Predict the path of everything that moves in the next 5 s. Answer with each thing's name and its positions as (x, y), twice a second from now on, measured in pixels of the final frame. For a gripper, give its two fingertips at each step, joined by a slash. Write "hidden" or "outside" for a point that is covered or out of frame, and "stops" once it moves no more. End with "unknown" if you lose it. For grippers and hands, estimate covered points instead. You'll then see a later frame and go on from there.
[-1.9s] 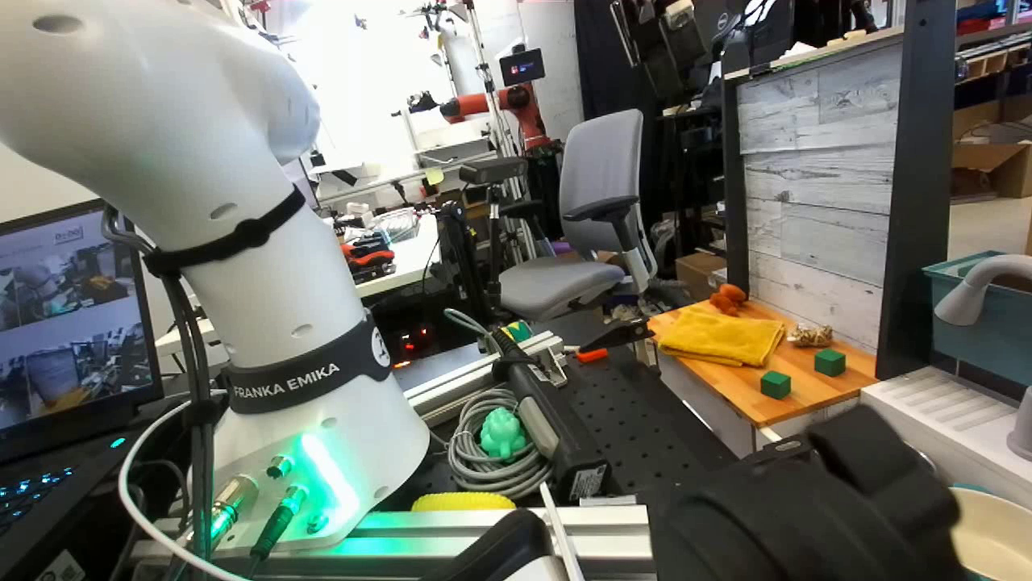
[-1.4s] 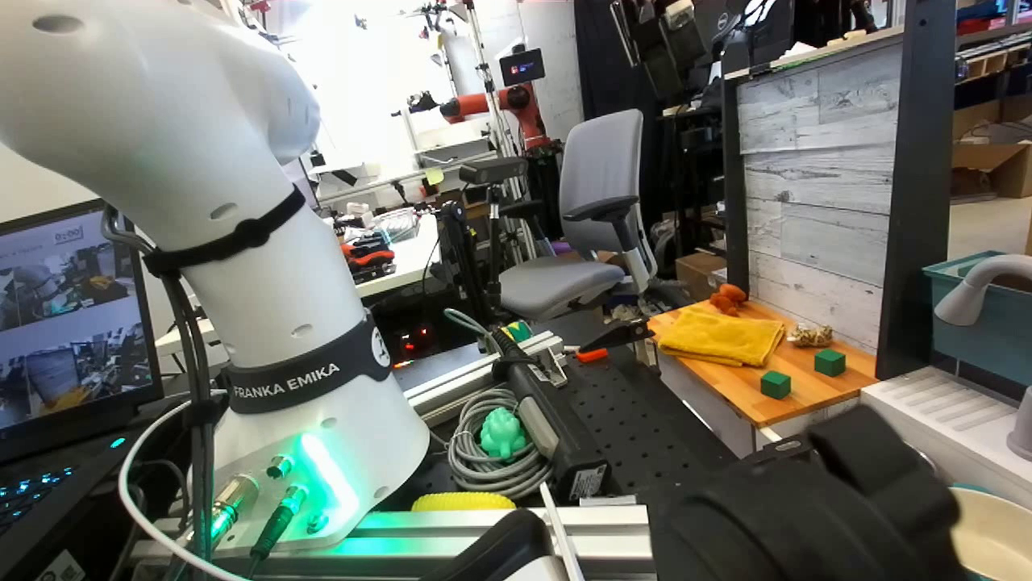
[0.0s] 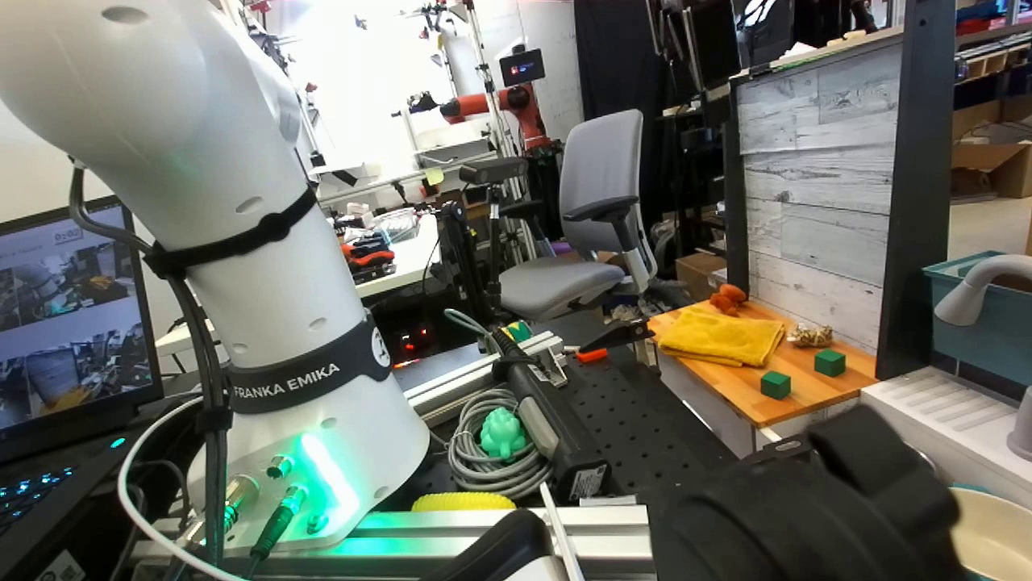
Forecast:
gripper: (719, 122)/(689, 96) (661, 167)/(648, 133) (625, 221)/(603, 187) (626, 222)/(602, 188) (626, 222)/(602, 188) (626, 222)/(602, 188) (719, 226)/(681, 192) (780, 247)/(724, 213) (781, 270)/(722, 237) (753, 372)/(696, 341) (804, 432)/(740, 398)

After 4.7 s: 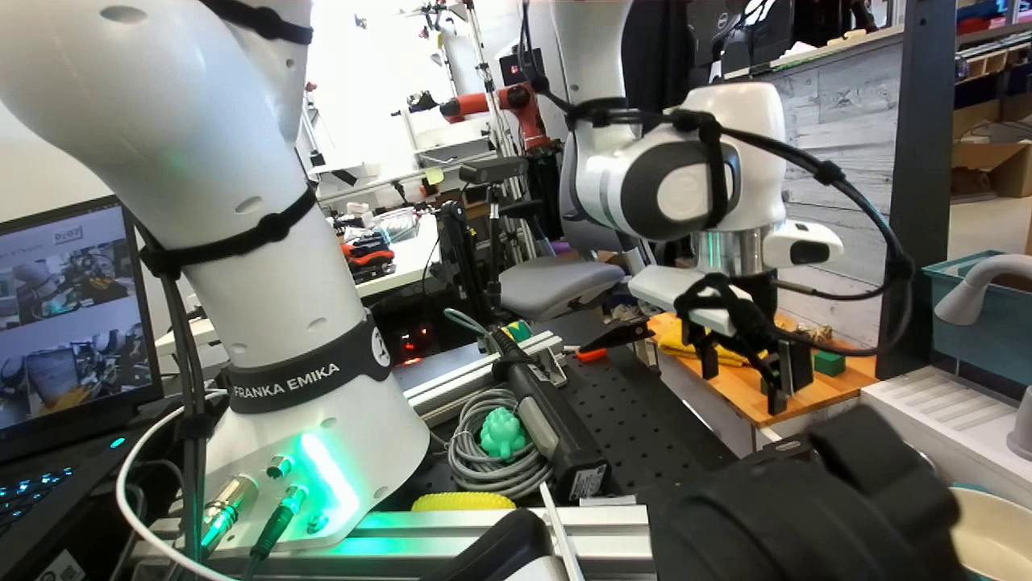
green block: (776, 384) (776, 384) (776, 384) (776, 384) (777, 385) (781, 388) (785, 390) (845, 392) hidden hidden hidden
gripper: (773, 410)/(711, 378) (806, 431)/(741, 397) (806, 431)/(741, 397) (784, 389)/(730, 360) (797, 366)/(749, 344) (796, 408)/(757, 388) (797, 411)/(777, 400) (865, 418)/(840, 405) (905, 441)/(861, 416) (862, 397)/(802, 368) (853, 348)/(795, 326)

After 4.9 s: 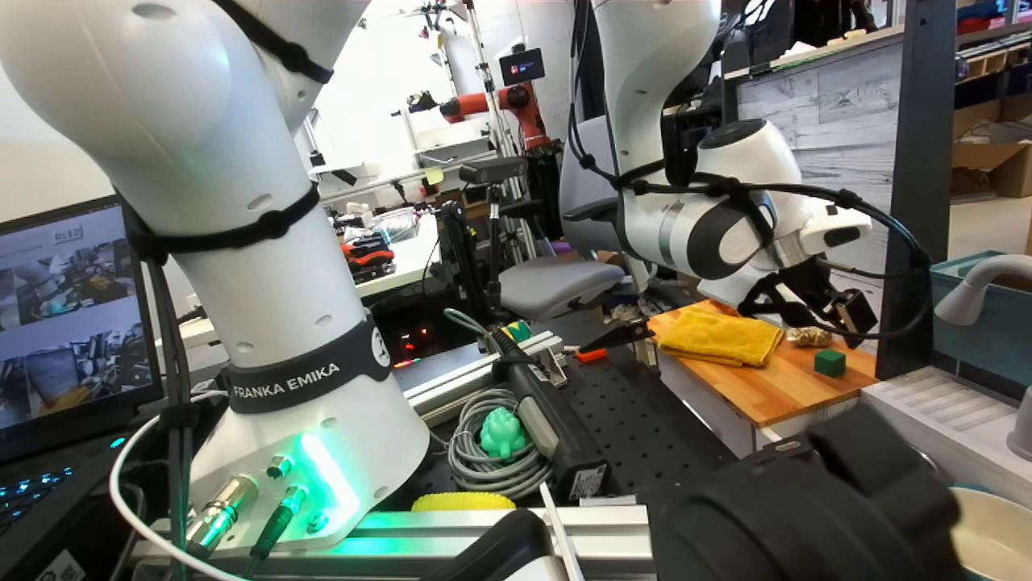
green block: (829, 361) (829, 361) (829, 361) (829, 361) (829, 361) (837, 372) (942, 435) (1014, 529) (1015, 559) stops
gripper: (853, 344)/(795, 322) (851, 345)/(794, 323) (849, 340)/(794, 320) (868, 357)/(813, 336) (859, 369)/(821, 351) (849, 373)/(831, 365) (970, 449)/(942, 438) outside/(1013, 483) (929, 417)/(864, 389) (825, 321)/(782, 299) (821, 324)/(780, 302)

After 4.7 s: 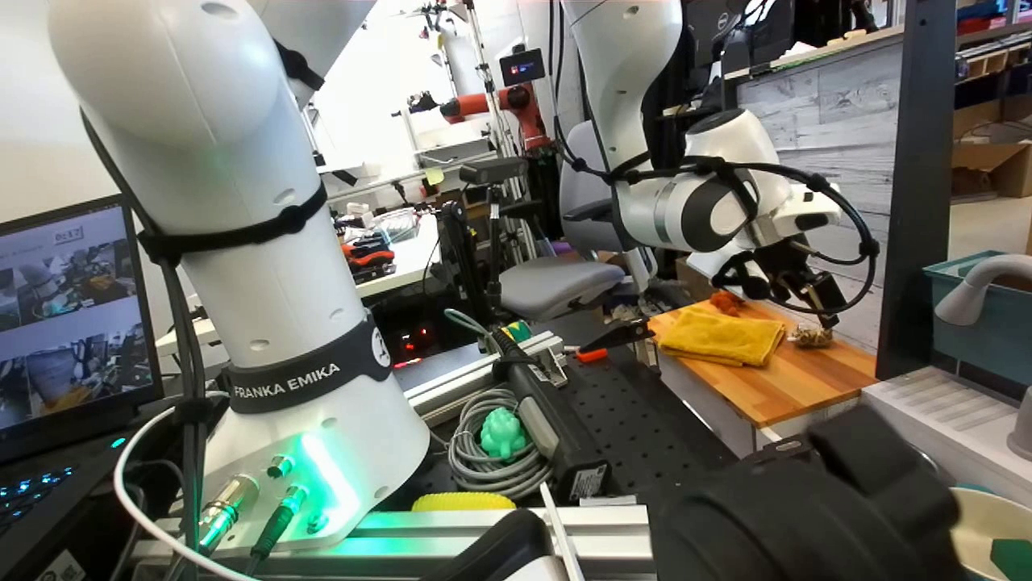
spotted tan plush toy: (810, 336) (810, 336) (810, 336) (810, 336) (807, 331) (868, 364) (882, 383) hidden hidden hidden hidden
gripper: (829, 324)/(785, 302) (816, 316)/(777, 295) (822, 327)/(788, 308) (819, 341)/(799, 326) (806, 342)/(799, 338) (868, 372)/(861, 369) (895, 402)/(882, 399) (852, 370)/(815, 362) (794, 313)/(757, 299) (762, 298)/(731, 280) (753, 295)/(726, 275)

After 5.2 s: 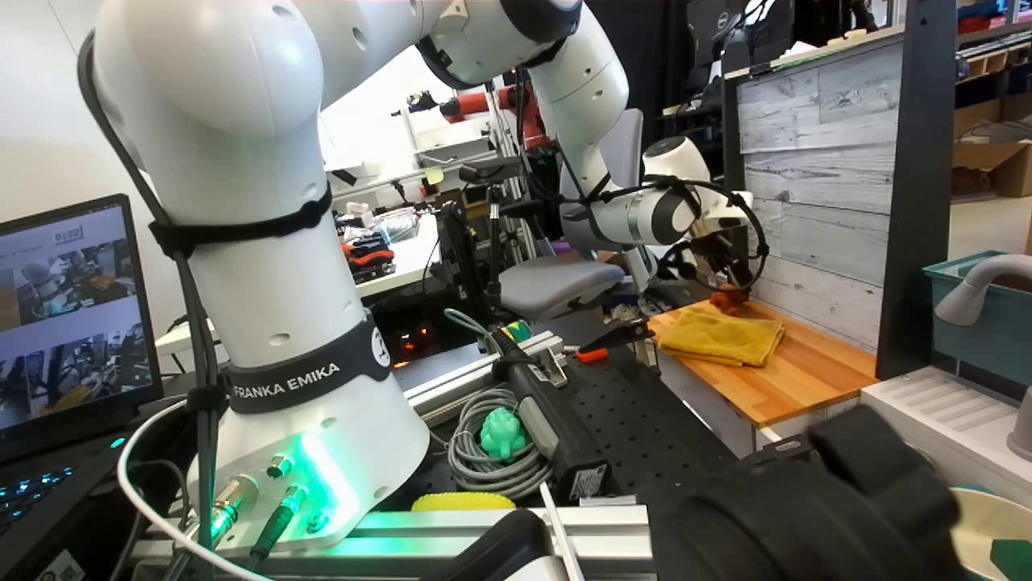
orange plush toy: (729, 299) (729, 299) (729, 299) (729, 299) (731, 299) (736, 302) (747, 307) (786, 325) (825, 343) hidden hidden
gripper: (745, 291)/(719, 271) (742, 298)/(730, 288) (746, 290)/(745, 290) (746, 301)/(733, 291) (734, 302)/(713, 284) (745, 319)/(731, 309) (741, 313)/(737, 310) (762, 300)/(758, 298) (822, 346)/(818, 345) (869, 378)/(856, 377) (867, 355)/(829, 356)

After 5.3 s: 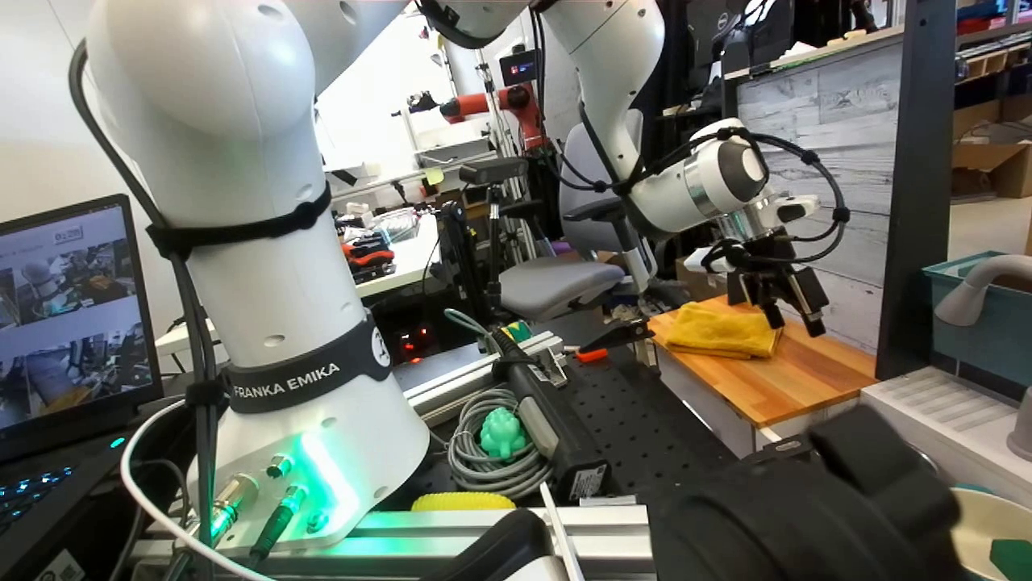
yellow towel: (724, 331) (724, 331) (724, 331) (731, 332) (717, 326) (698, 318) (748, 345) (750, 350) (757, 354) (765, 358) (721, 336)
gripper: (820, 334)/(783, 328) (742, 324)/(716, 310) (739, 335)/(712, 320) (731, 342)/(705, 328) (775, 355)/(745, 342) (710, 340)/(683, 328) (754, 361)/(729, 347) (763, 375)/(740, 359) (702, 355)/(683, 338) (782, 391)/(762, 372) (733, 363)/(714, 344)

